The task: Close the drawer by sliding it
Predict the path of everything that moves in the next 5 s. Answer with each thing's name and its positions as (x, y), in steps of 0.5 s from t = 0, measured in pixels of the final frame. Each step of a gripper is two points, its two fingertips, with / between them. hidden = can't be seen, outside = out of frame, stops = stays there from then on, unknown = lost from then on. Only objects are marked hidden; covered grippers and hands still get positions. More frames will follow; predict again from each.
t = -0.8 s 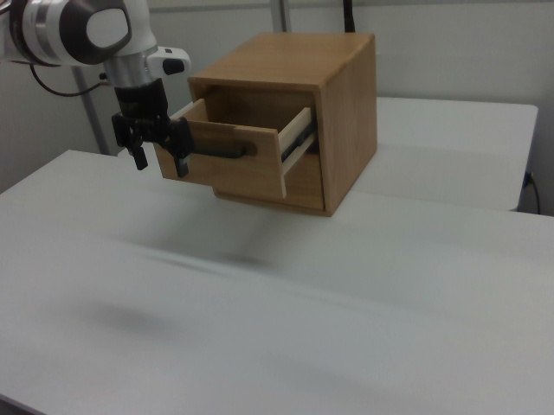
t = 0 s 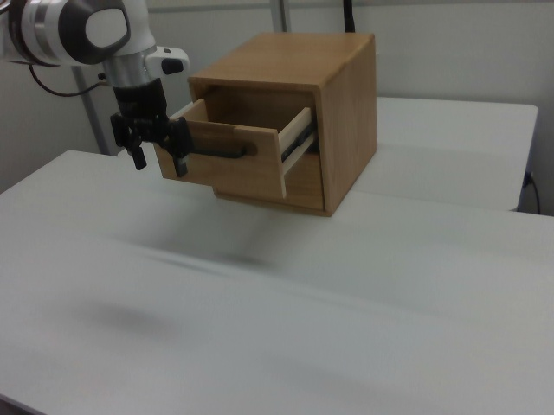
wooden drawer with black handle: (237, 144) (237, 144) (237, 144) (237, 144) (240, 140) (244, 135) (249, 128) (255, 121) (258, 118) stops
gripper: (183, 175)/(146, 169) (176, 179)/(155, 176) (170, 180)/(169, 180) (183, 187)/(181, 187) (205, 185)/(204, 185) (222, 161)/(220, 161) (242, 135)/(240, 135) (253, 122)/(252, 122) (254, 122)/(252, 122) (245, 142)/(244, 142) (208, 165)/(207, 164)

